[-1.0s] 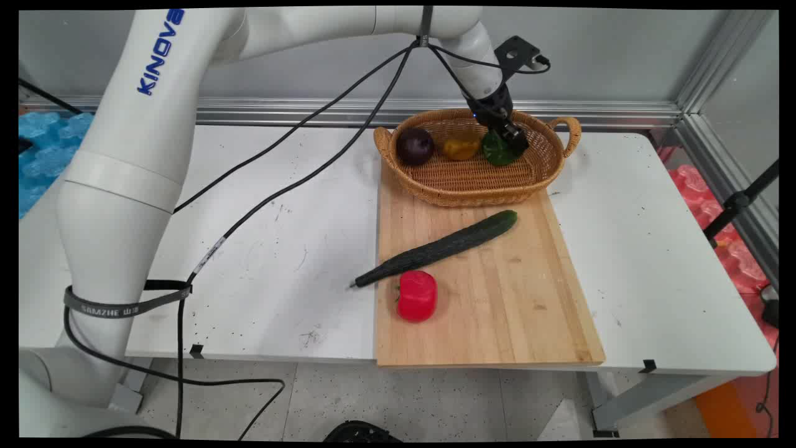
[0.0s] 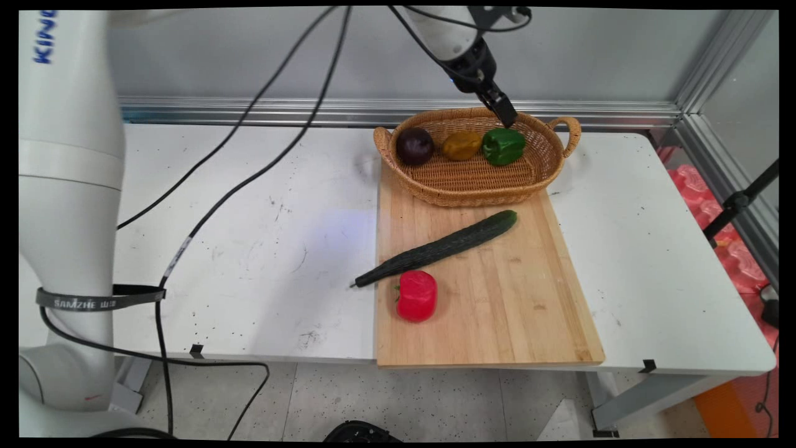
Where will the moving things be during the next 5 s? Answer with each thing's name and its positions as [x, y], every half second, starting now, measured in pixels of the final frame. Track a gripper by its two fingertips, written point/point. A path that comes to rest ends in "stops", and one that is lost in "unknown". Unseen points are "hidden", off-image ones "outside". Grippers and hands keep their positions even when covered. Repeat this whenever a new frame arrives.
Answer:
dark green cucumber: [442, 248] [442, 248] [442, 248] [442, 248] [442, 248] [442, 248] [442, 248] [442, 248] [443, 249] [447, 242] [449, 211]
black robot gripper: [510, 126]/[502, 112] [481, 124]/[476, 110] [437, 142]/[434, 126] [404, 171]/[403, 151] [419, 198]/[416, 175] [438, 222]/[431, 198] [458, 244]/[447, 219] [466, 262]/[453, 235] [461, 260]/[453, 240] [459, 249]/[451, 231] [459, 221]/[451, 203]

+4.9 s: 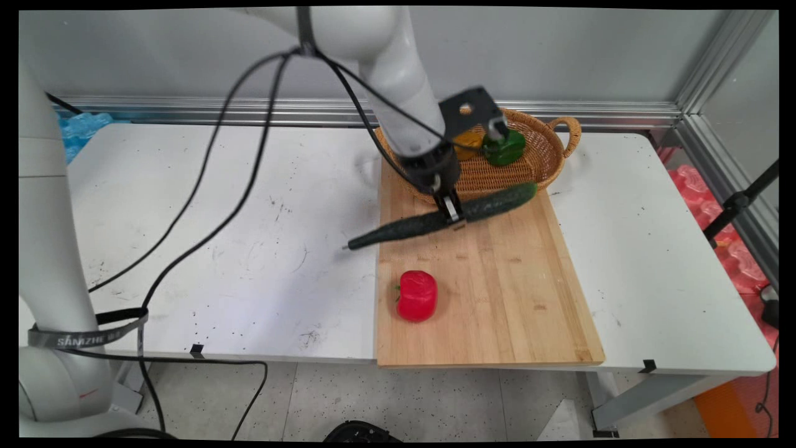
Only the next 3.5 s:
dark green cucumber: [449, 217] [448, 177] [450, 140] [476, 127] [497, 131] [511, 150] [514, 164] [511, 164]
black robot gripper: [459, 227]/[451, 208] [456, 187]/[449, 169] [458, 151]/[451, 133] [485, 138]/[478, 119] [505, 142]/[498, 123] [512, 160]/[506, 142] [510, 175]/[505, 156] [507, 183]/[501, 157]

